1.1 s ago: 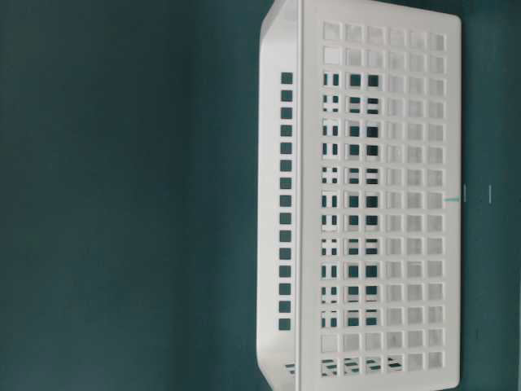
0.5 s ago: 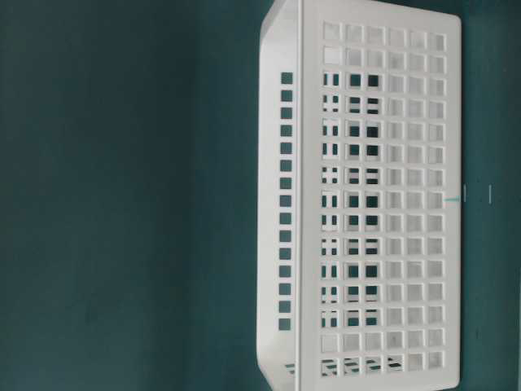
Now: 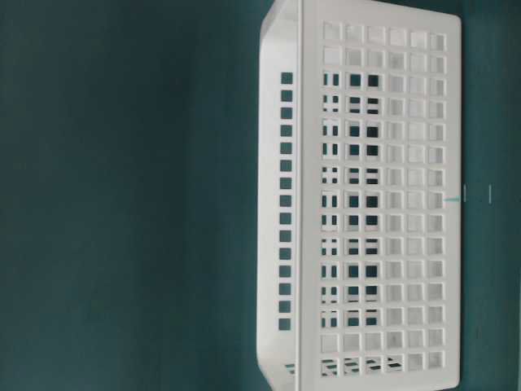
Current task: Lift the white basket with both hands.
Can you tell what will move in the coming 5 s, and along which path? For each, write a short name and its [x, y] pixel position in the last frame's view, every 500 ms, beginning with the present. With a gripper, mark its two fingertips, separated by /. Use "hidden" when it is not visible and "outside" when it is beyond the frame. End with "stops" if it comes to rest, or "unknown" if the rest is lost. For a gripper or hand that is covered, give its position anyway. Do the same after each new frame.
white plastic basket: [359, 195] [359, 195] [359, 195] [359, 195] [359, 195] [359, 195] [359, 195] [359, 195] [359, 195] [355, 195] [348, 196]
right gripper: outside outside outside [233, 17]/[234, 14] [268, 38]/[270, 35] [309, 51]/[311, 49] [348, 62]/[350, 60] [356, 58]/[365, 50] [357, 51]/[374, 36] [353, 51]/[371, 37] [347, 51]/[364, 37]
left gripper: outside outside outside outside [238, 373]/[240, 376] [288, 342]/[289, 346] [328, 327]/[330, 332] [338, 336]/[347, 343] [342, 351]/[359, 360] [337, 352]/[354, 361] [329, 354]/[346, 362]

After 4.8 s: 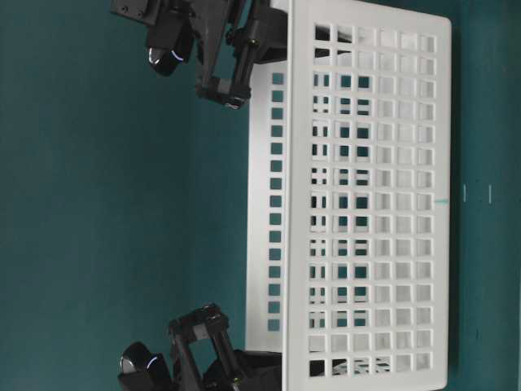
white plastic basket: [349, 196] [345, 196] [346, 195] [371, 198] [394, 199] [413, 200] [426, 200] [426, 201] [424, 204] stops
right gripper: [348, 52]/[366, 38] [344, 49]/[361, 36] [340, 40]/[358, 24] [360, 26]/[380, 14] [380, 10]/[402, 0] [404, 0]/[428, 0] [423, 0]/[448, 0] [422, 0]/[447, 0] [421, 2]/[444, 0] [420, 3]/[441, 0] [426, 40]/[432, 36]
left gripper: [331, 354]/[348, 362] [326, 355]/[343, 363] [320, 364]/[338, 373] [335, 382]/[355, 389] [348, 389]/[371, 389] [373, 389]/[397, 389] [394, 389]/[419, 389] [395, 389]/[419, 389] [395, 389]/[418, 389] [396, 389]/[416, 389] [391, 365]/[397, 369]

